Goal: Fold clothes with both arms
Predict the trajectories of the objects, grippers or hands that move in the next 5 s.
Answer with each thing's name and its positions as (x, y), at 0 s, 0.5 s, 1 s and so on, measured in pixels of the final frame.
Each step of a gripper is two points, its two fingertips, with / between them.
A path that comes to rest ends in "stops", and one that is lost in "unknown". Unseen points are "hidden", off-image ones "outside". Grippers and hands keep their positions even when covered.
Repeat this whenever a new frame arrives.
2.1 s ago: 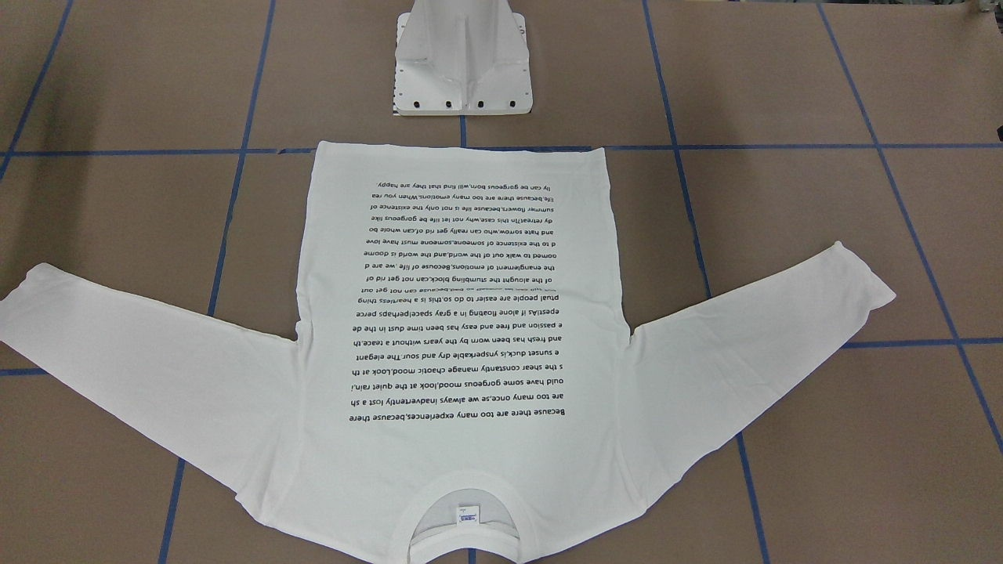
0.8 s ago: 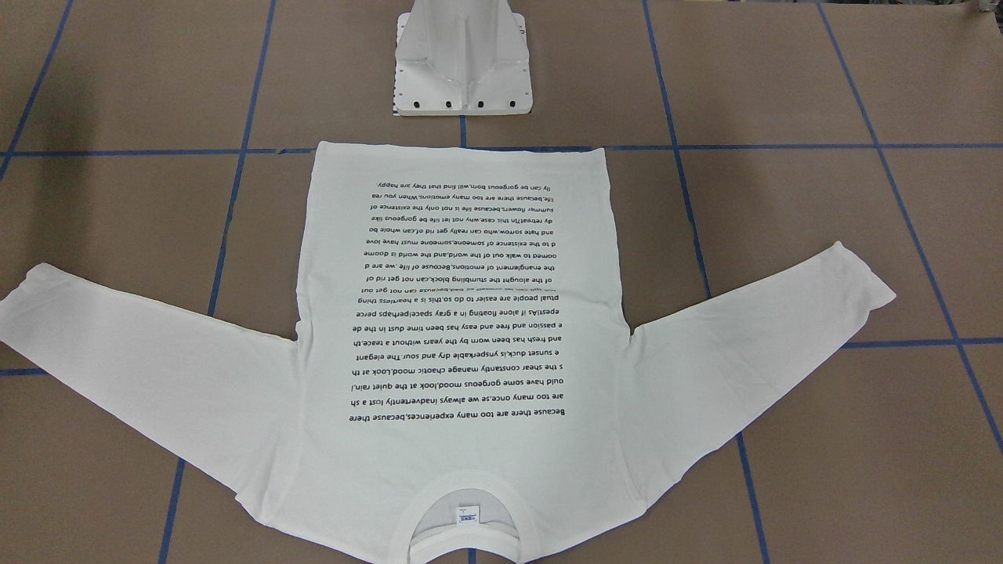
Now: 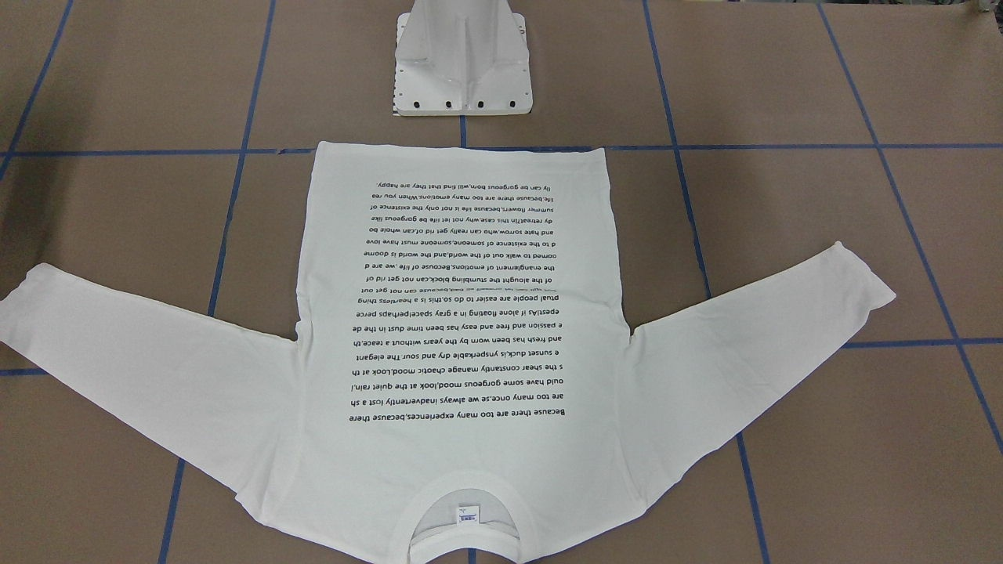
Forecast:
white long-sleeve shirt with printed text: (450, 360) (450, 360) (450, 360) (450, 360) (450, 360) (450, 360) (448, 359) (463, 360) (477, 362) (487, 362) (496, 362)
robot's right gripper: outside (9, 309)/outside (15, 312)/outside (13, 312)/outside (6, 315)/outside outside outside (31, 252)/(30, 252) (230, 284)/(229, 284) (418, 343)/(417, 343) (491, 353)/(490, 353)

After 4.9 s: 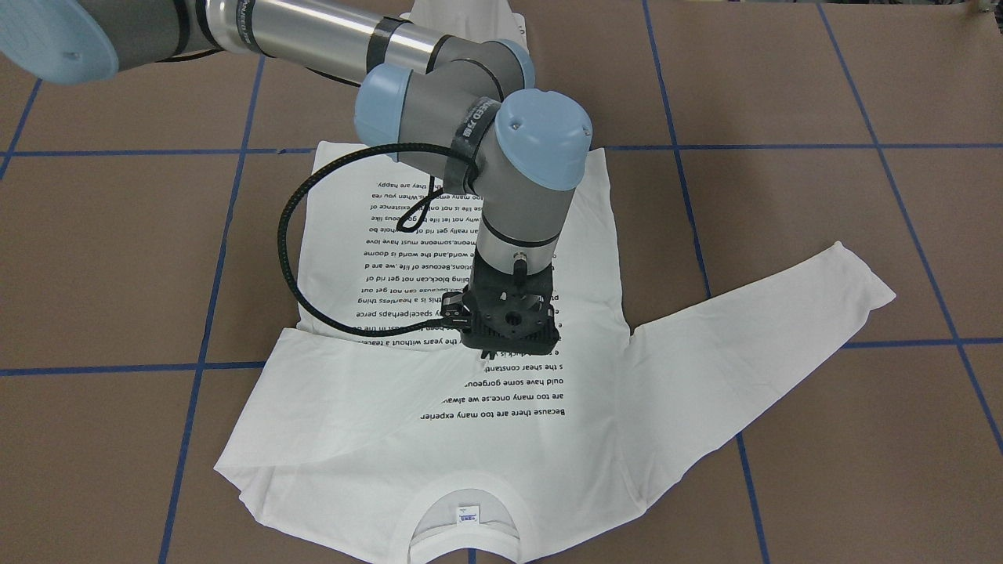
robot's left gripper: outside outside outside outside outside outside (972, 260)/(908, 244) (915, 262)/(862, 251) (879, 257)/(829, 247) (861, 252)/(814, 243) (854, 250)/(826, 245)
robot's right gripper: (487, 354)/(485, 354) (516, 358)/(515, 357) (540, 366)/(539, 365) (569, 369)/(536, 362) (579, 366)/(511, 355) (466, 377)/(388, 375) (268, 364)/(186, 378) (183, 310)/(103, 324) (176, 301)/(96, 315) stops

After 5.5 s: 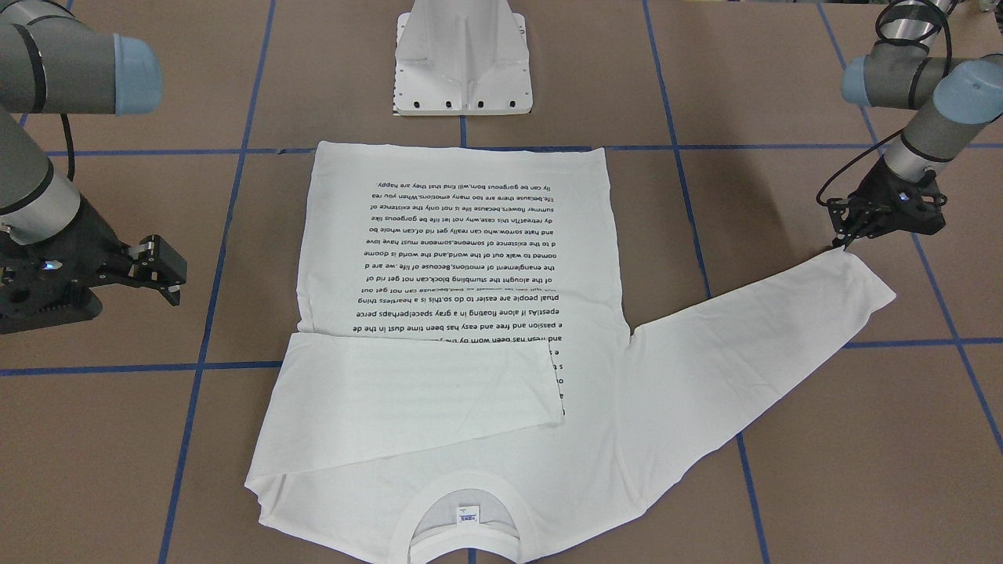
white long-sleeve shirt with printed text: (500, 360) (499, 360) (492, 361) (482, 362) (475, 360) (469, 358) (463, 356) stops
robot's left gripper: (838, 247)/(837, 247) (828, 242)/(827, 241) (807, 256)/(806, 256) (734, 293)/(732, 293) (634, 308)/(633, 308) (511, 313)/(510, 313) (419, 305)/(418, 305) (372, 294)/(370, 294) (405, 285)/(354, 275) (515, 293)/(454, 276) (653, 317)/(592, 291)
robot's right gripper: (176, 300)/(96, 313) (176, 298)/(96, 312) (124, 267)/(43, 281) (44, 251)/outside (25, 249)/outside (23, 250)/outside (23, 250)/outside (23, 251)/outside (36, 268)/outside (160, 293)/(80, 310) (307, 330)/(233, 341)

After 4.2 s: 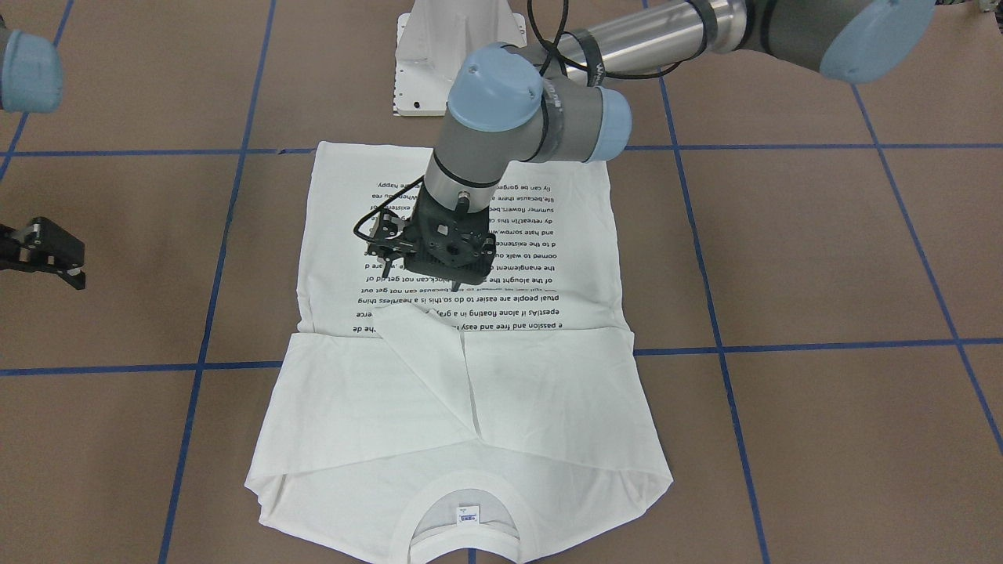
robot's left gripper: (450, 287)/(388, 273) (578, 304)/(518, 283) (707, 326)/(647, 296) (733, 329)/(673, 297) (733, 328)/(673, 296) (732, 326)/(672, 295) (731, 325)/(670, 293) (728, 322)/(668, 290) stops
robot's right gripper: (79, 282)/outside (232, 308)/(156, 322) (369, 342)/(298, 352) (447, 351)/(387, 362) (464, 347)/(412, 359) (465, 342)/(423, 352) (451, 347)/(438, 350) (434, 365)/(434, 365) (375, 412)/(374, 412) (368, 423)/(335, 435) (402, 405)/(339, 429)

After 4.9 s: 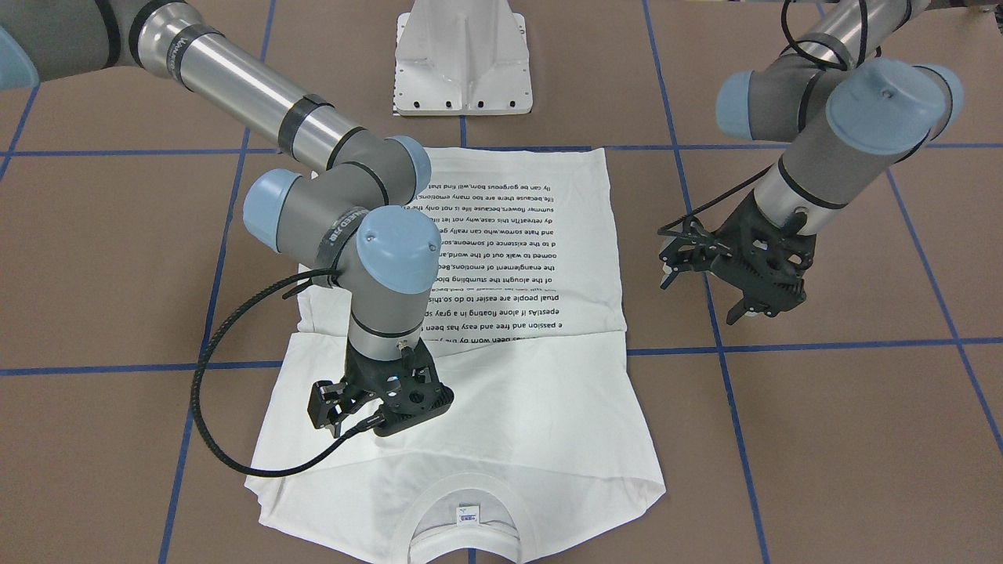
robot's left gripper: (726, 319)/(666, 286) (726, 316)/(666, 285) (736, 282)/(676, 256) (730, 234)/(673, 214) (680, 199)/(628, 185) (646, 178)/(598, 168) (635, 167)/(589, 161) (629, 161)/(584, 157) (621, 160)/(583, 158) (614, 162)/(587, 160) (611, 160)/(588, 159)
robot's right gripper: (398, 408)/(337, 431) (403, 368)/(337, 389) (354, 290)/(290, 303) (338, 200)/(280, 206) (341, 162)/(285, 165) (349, 148)/(294, 150) (347, 146)/(294, 148) stops

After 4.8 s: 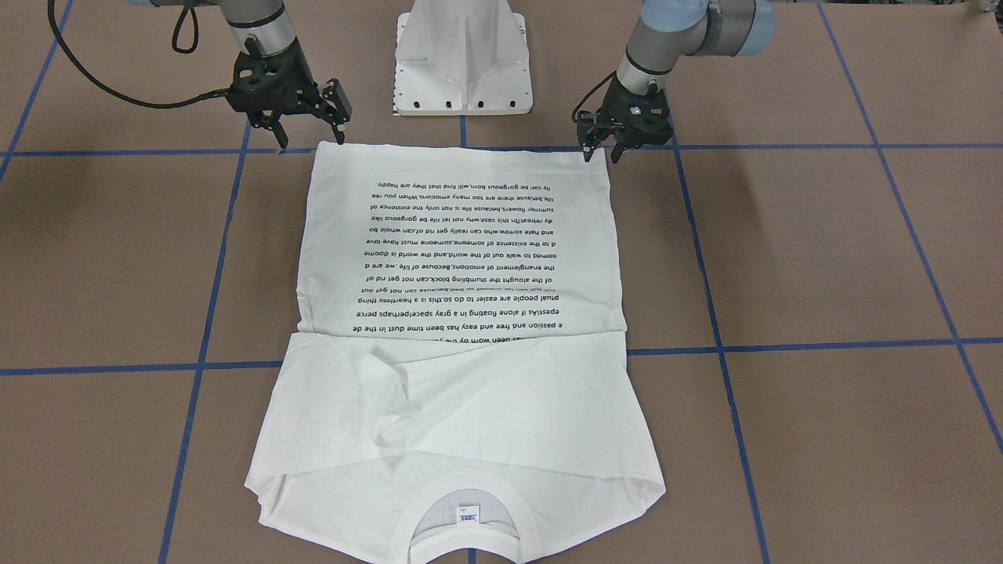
white long-sleeve shirt with printed text: (458, 356) (458, 356) (458, 356) (458, 356) (458, 356) (458, 356) (458, 356) (458, 356) (458, 356) (456, 315) (455, 263)
robot's left gripper: (613, 161)/(587, 159) (605, 160)/(592, 159) (597, 155)/(596, 155) (590, 148)/(589, 148) (585, 147)/(585, 146) (584, 146)/(583, 146) (584, 146)/(583, 146) (583, 146)/(583, 146) (583, 146)/(582, 146) (580, 134)/(579, 134) (589, 42)/(588, 41)
robot's right gripper: (340, 144)/(289, 147) (340, 144)/(288, 147) (333, 141)/(283, 144) (329, 137)/(282, 140) (332, 148)/(302, 148) (332, 151)/(302, 150) (333, 152)/(304, 149) (341, 152)/(314, 149) (337, 153)/(324, 152) (321, 141)/(320, 141) (290, 53)/(289, 53)

